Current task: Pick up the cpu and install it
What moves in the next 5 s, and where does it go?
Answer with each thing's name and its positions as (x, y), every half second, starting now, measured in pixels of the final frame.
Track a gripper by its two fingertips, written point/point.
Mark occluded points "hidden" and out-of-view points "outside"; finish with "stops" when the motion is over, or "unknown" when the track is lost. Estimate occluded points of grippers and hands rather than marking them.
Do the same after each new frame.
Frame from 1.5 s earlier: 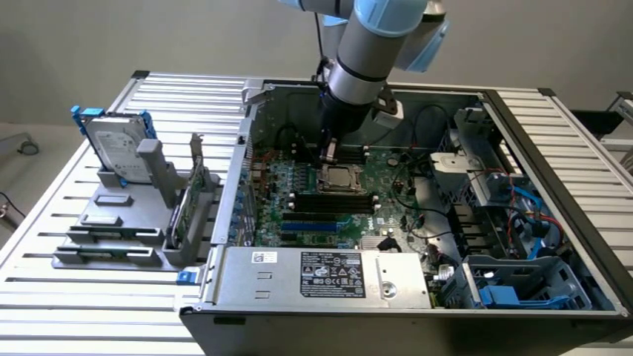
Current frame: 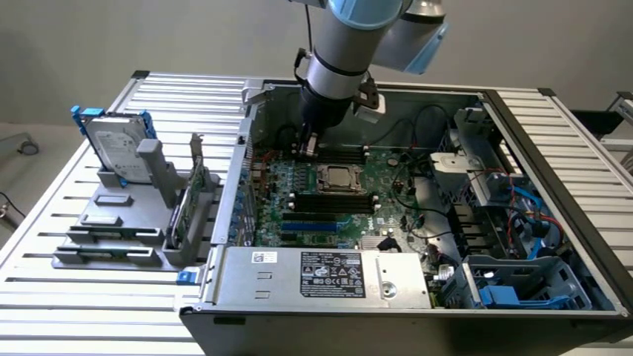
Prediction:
gripper: (301, 160)/(301, 160) (301, 160)/(301, 160) (301, 160)/(301, 160) (301, 160)/(301, 160) (297, 157)/(297, 157) (293, 152)/(293, 151) (292, 148)/(293, 148) (293, 146)/(294, 146) (295, 145)/(295, 145) stops

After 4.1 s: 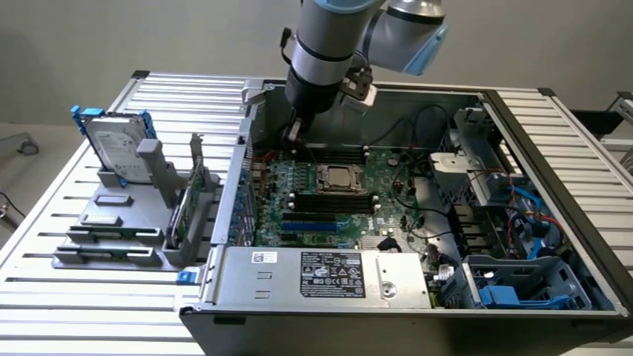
gripper: (296, 145)/(296, 145) (298, 144)/(298, 144) (298, 144)/(298, 144) (296, 145)/(296, 144) (295, 145)/(296, 145) (296, 144)/(297, 144) (299, 143)/(299, 143) (302, 143)/(302, 143) (306, 142)/(306, 142) (310, 141)/(310, 140) (314, 139)/(314, 139)

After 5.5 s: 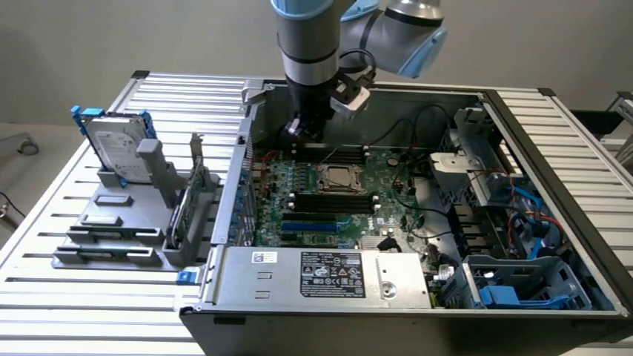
gripper: (317, 139)/(318, 139) (320, 140)/(320, 140) (320, 144)/(320, 143) (320, 147)/(320, 147) (320, 151)/(320, 151) (320, 154)/(320, 154) (320, 155)/(320, 155) stops

